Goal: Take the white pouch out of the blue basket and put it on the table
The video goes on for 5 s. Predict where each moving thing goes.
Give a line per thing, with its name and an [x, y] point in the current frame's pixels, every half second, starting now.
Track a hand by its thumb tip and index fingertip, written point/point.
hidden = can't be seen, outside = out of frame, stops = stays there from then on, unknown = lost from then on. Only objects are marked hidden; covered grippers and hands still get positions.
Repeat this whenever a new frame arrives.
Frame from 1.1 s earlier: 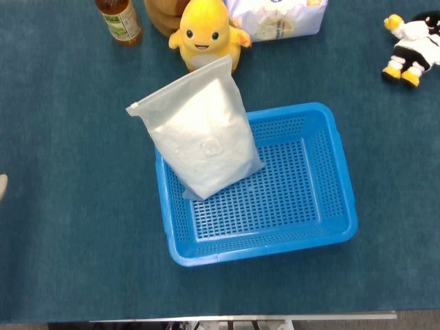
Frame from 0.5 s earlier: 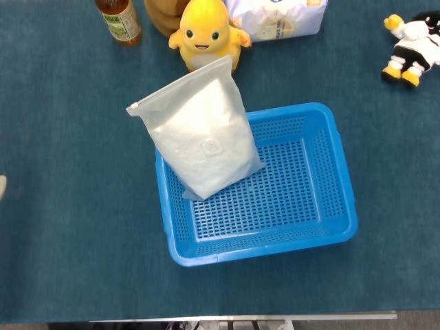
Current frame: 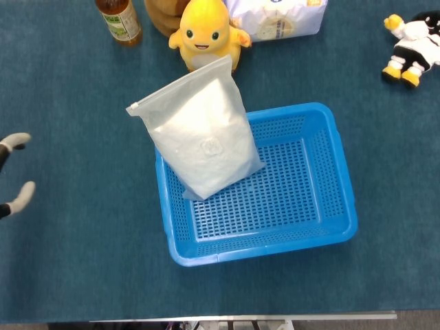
five-fingered robot hand: [31, 184]/[29, 138] [73, 179]/[70, 115] [93, 166]/[93, 101] [125, 156]/[132, 91] [150, 155]/[160, 91] [160, 148]/[170, 85] [168, 143]/[171, 79] [166, 132]/[165, 70] [168, 125]/[162, 76] [173, 122]/[162, 91] [174, 130]/[160, 100]

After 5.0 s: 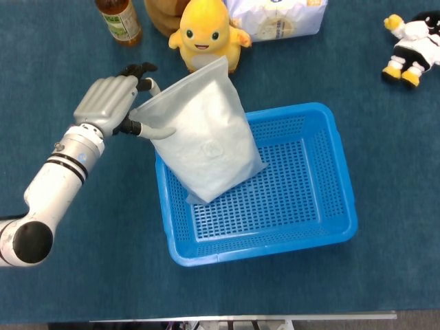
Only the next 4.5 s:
white pouch: [201, 133] [199, 135] [195, 128] [191, 123] [160, 115] [87, 98] [37, 129] [42, 159] [56, 208] [81, 228]
blue basket: [256, 184] [256, 184] [248, 180] [242, 176] stops
five-fingered robot hand: [174, 130]/[160, 100] [164, 138]/[155, 108] [158, 121]/[150, 113] [154, 123]/[145, 116] [123, 121]/[115, 113] [49, 103]/[44, 100] [12, 136]/[3, 124] [23, 126]/[4, 105] [37, 144]/[19, 104] [52, 179]/[47, 143]

